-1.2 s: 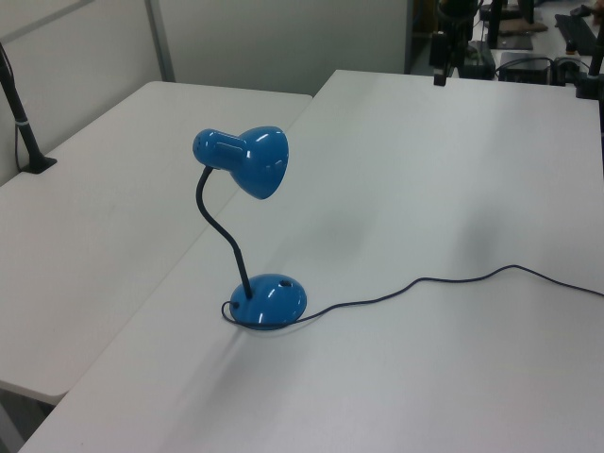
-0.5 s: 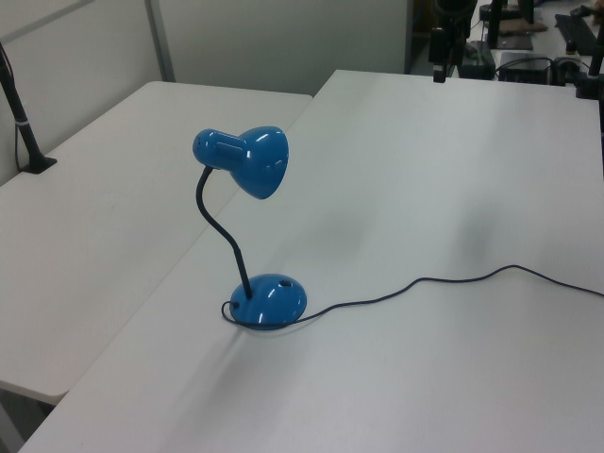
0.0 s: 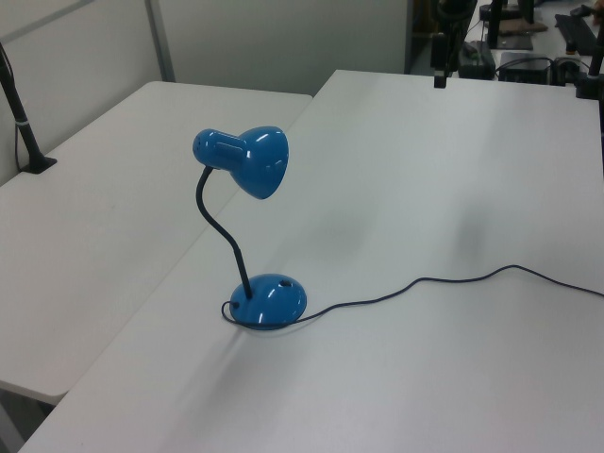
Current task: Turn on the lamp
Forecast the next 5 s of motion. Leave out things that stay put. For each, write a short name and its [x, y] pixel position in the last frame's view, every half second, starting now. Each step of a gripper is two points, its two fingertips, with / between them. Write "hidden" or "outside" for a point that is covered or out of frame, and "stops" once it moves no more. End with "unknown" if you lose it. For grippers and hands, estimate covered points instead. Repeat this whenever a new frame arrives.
gripper: [454, 71]/[443, 87] [413, 112]/[411, 120] [343, 199]/[343, 199] [298, 264]/[298, 264] [277, 272]/[278, 272] [277, 277]/[277, 278] [278, 284]/[278, 284] [277, 283]/[277, 284] [275, 271]/[275, 271] [279, 273]/[279, 273] [282, 277]/[282, 278]

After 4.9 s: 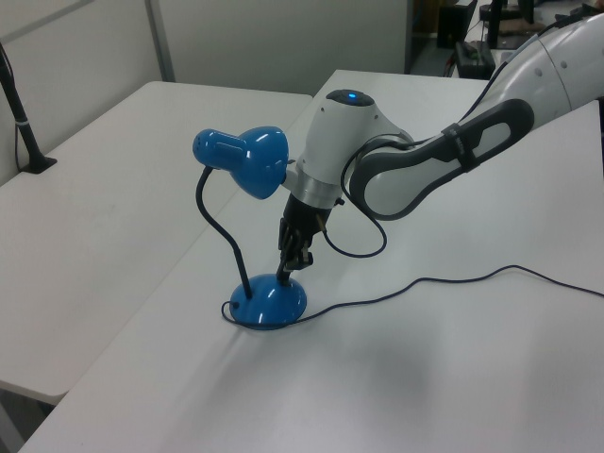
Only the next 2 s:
gripper: [282, 277]/[282, 277] [282, 278]/[282, 278] [282, 279]/[282, 280] [288, 265]/[288, 265] [372, 182]/[372, 182]

